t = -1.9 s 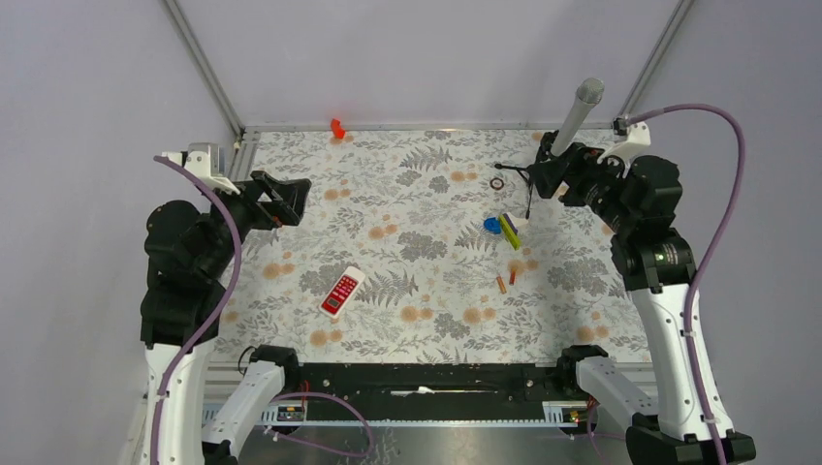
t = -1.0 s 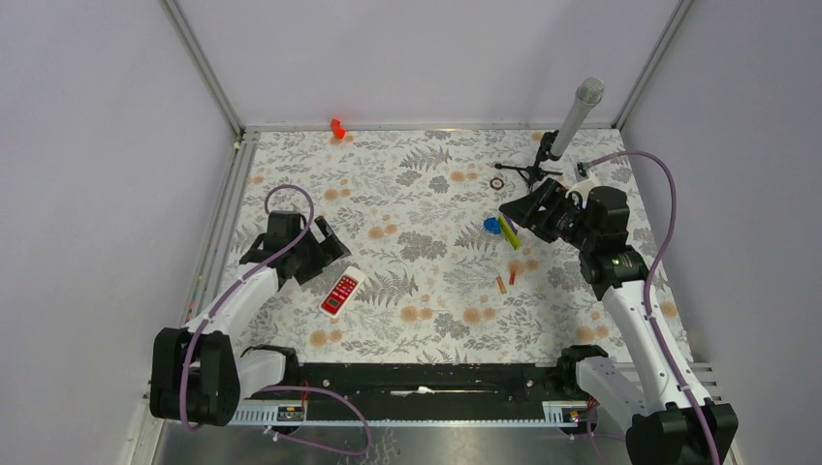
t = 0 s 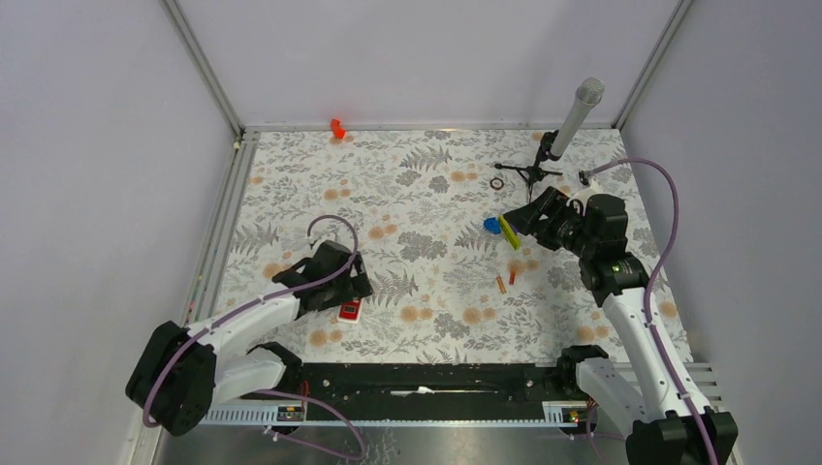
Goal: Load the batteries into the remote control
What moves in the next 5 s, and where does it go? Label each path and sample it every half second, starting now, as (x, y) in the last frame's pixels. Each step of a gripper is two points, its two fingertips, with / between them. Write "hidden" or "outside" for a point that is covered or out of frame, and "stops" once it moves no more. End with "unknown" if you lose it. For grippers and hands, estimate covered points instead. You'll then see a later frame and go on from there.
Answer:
red and white remote control: (353, 297) (360, 293) (395, 276) (418, 263) (425, 256) (429, 242) (438, 234) (448, 239) (438, 224) (440, 223) (433, 265)
white battery cover: hidden hidden hidden hidden hidden hidden hidden (466, 235) (455, 216) (458, 215) (456, 260)
robot's left gripper: (340, 300)/(371, 290) (348, 300)/(371, 297) (377, 283)/(397, 286) (415, 254)/(431, 264) (418, 249)/(432, 262) (406, 228)/(433, 259) (416, 236)/(425, 249) (426, 245)/(429, 251) (422, 229)/(426, 234) (434, 232)/(437, 236) (423, 268)/(424, 272)
robot's right gripper: (506, 214)/(524, 224) (506, 217)/(524, 226) (498, 220)/(514, 227) (446, 234)/(463, 240) (435, 233)/(438, 236) (442, 225)/(444, 229) (444, 225)/(446, 230) (445, 226)/(451, 244) (446, 209)/(458, 234) (452, 223)/(478, 213) (447, 279)/(452, 253)

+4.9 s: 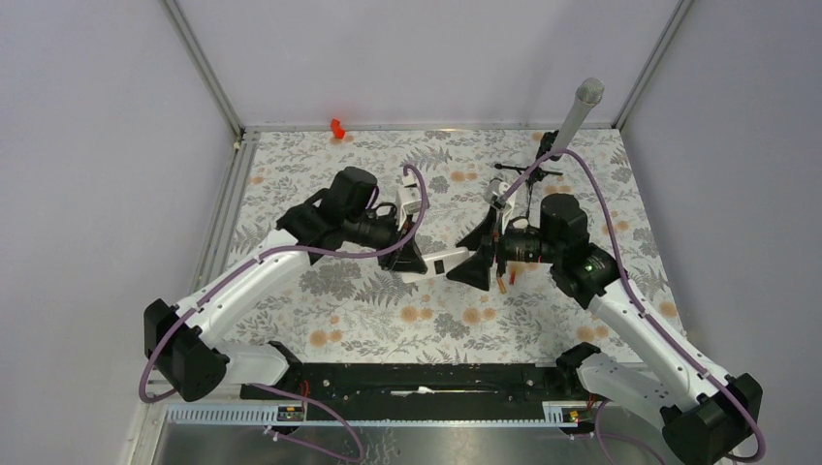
red and white remote control: (434, 265) (430, 265) (423, 235) (421, 195) (421, 181) (419, 182) (418, 187) (414, 191) (408, 186) (405, 191) (397, 195)
white battery cover: (457, 259) (453, 262) (446, 241) (442, 209) (440, 198) (438, 200) (436, 208) (433, 210) (430, 204) (428, 213) (432, 224)
robot's left gripper: (426, 264)/(427, 268) (417, 271)/(417, 277) (387, 202)/(411, 228) (386, 180)/(403, 177) (411, 172)/(414, 168) (414, 173)/(415, 172) (413, 178)/(414, 176) (409, 181)/(410, 179) (400, 177)/(401, 175) (395, 180)/(397, 178) (388, 187)/(392, 186)
robot's right gripper: (446, 274)/(455, 247) (444, 271)/(443, 267) (437, 236)/(438, 232) (439, 193)/(440, 193) (432, 188)/(432, 189) (429, 189)/(428, 193) (430, 197)/(430, 198) (427, 202)/(427, 202) (423, 195)/(424, 200) (424, 204)/(426, 210) (431, 217)/(431, 218)

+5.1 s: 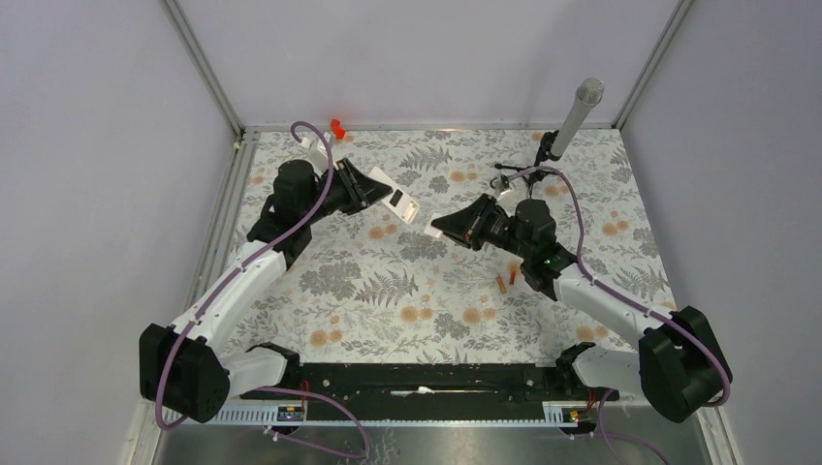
red and white remote control: (394, 195) (380, 203) (371, 194) (379, 203) (396, 220) (399, 221) (399, 221) (398, 218) (396, 215) stops
white battery cover: (434, 227) (447, 267) (453, 283) stops
robot's left gripper: (386, 189)/(389, 187) (374, 197)/(378, 195) (364, 188)/(368, 187) (379, 199)/(382, 200) (396, 213)/(398, 216) (396, 210)/(398, 213) (396, 209)/(398, 212) (394, 208)/(396, 210) (392, 205)/(394, 207) stops
robot's right gripper: (433, 222)/(434, 223) (445, 260)/(446, 261) (451, 273)/(464, 278) (482, 259)/(498, 262) (500, 270)/(513, 272) (499, 281)/(508, 282) (498, 279)/(504, 279) (494, 278)/(497, 278) (502, 254)/(514, 257) (509, 266)/(520, 269) (511, 273)/(513, 274)

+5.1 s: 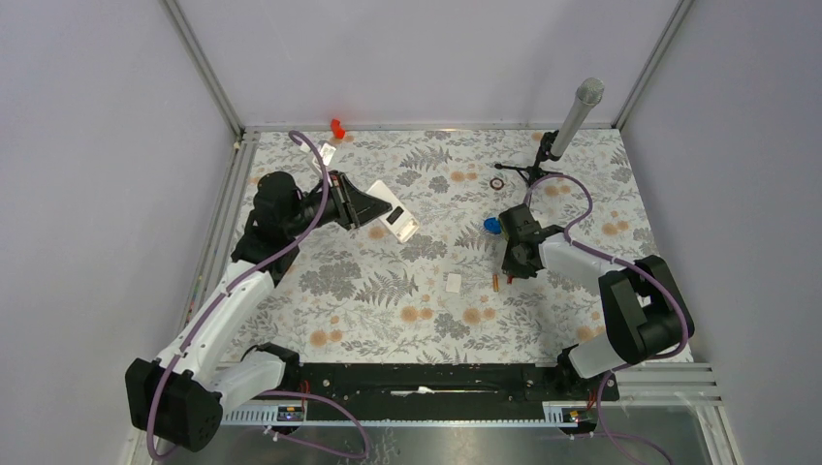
red and white remote control: (392, 212) (388, 208) (394, 212) (401, 214) (405, 217) (408, 221) stops
red battery: (510, 275) (483, 240) (455, 233) (444, 237) (434, 242) (428, 241) (427, 240) (426, 240) (425, 240) (426, 239) (429, 245)
robot's left gripper: (387, 202)/(390, 203) (382, 201)/(385, 201) (388, 205)/(391, 205) (394, 202)/(397, 201) (396, 209)/(399, 207) (401, 216)/(404, 213) stops
robot's right gripper: (511, 273)/(513, 274) (478, 232)/(480, 232) (453, 228)/(455, 227) (445, 225)/(446, 226) (434, 237)/(436, 239) (427, 239)/(429, 240) (427, 237)/(429, 239) (425, 235)/(430, 240) (426, 237)/(428, 238) (425, 236)/(430, 242) (423, 228)/(438, 246)

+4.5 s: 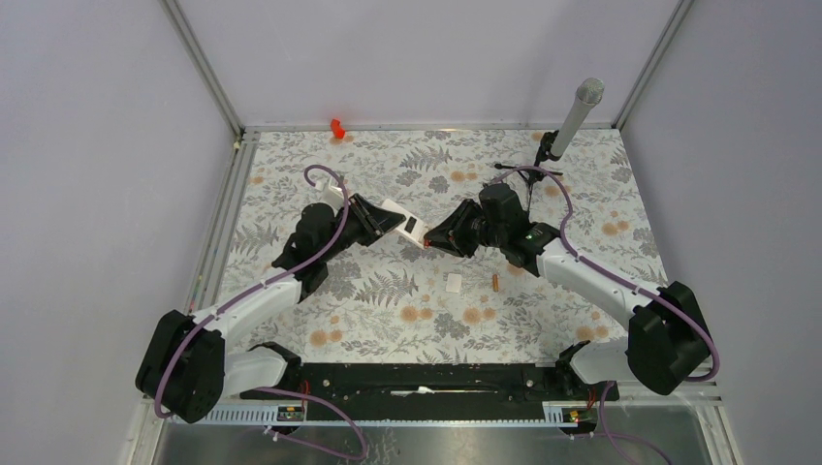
red and white remote control: (406, 222) (410, 226) (414, 231) (417, 235) stops
red battery: (426, 239) (429, 245) (432, 252) hidden hidden hidden hidden hidden hidden hidden (442, 297)
robot's left gripper: (401, 218)/(404, 216) (402, 214)/(405, 211) (406, 221)/(408, 219) (414, 232)/(417, 230) stops
robot's right gripper: (425, 236)/(430, 242) (423, 229)/(437, 246) (431, 228)/(455, 240) (418, 256)/(439, 247) (417, 275)/(431, 263) (420, 276)/(429, 267) (419, 275)/(428, 268) (417, 269)/(428, 265) (416, 266)/(428, 262) (415, 263)/(429, 261) (416, 255)/(432, 253)

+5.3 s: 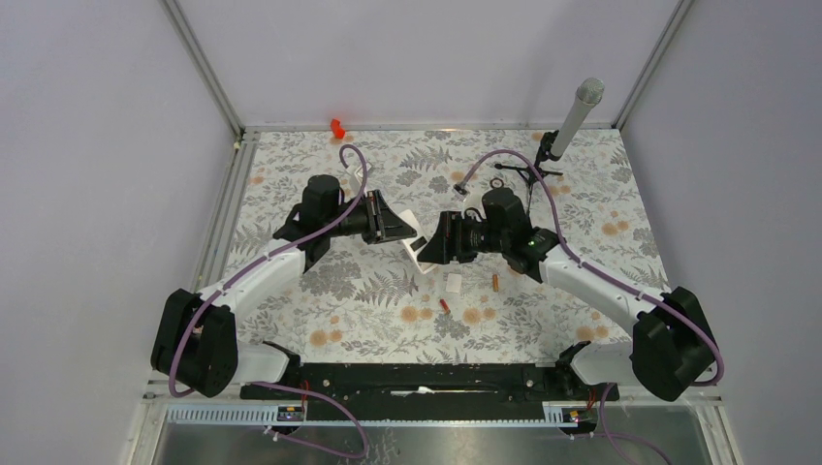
red and white remote control: (416, 241) (403, 237) (393, 232) (390, 234) (388, 235) (394, 221) (393, 202) (391, 194) (393, 191) stops
red battery: (444, 306) (450, 318) (451, 319) (451, 318) (453, 316) (443, 260) (426, 207) (419, 194) stops
robot's left gripper: (413, 233)/(416, 231) (398, 229)/(402, 228) (385, 225)/(388, 224) (384, 227)/(387, 226) (381, 230)/(385, 229) (386, 219)/(389, 217) (385, 193)/(385, 191) (384, 189)/(383, 187) (386, 188)/(385, 186) stops
robot's right gripper: (418, 257)/(433, 255) (441, 256)/(458, 257) (448, 307)/(464, 304) (446, 313)/(457, 310) (449, 313)/(451, 312) (438, 257)/(441, 257) (430, 189)/(432, 190) (424, 177)/(426, 177) (423, 178)/(425, 179) (421, 182)/(425, 183) (417, 184)/(424, 185)

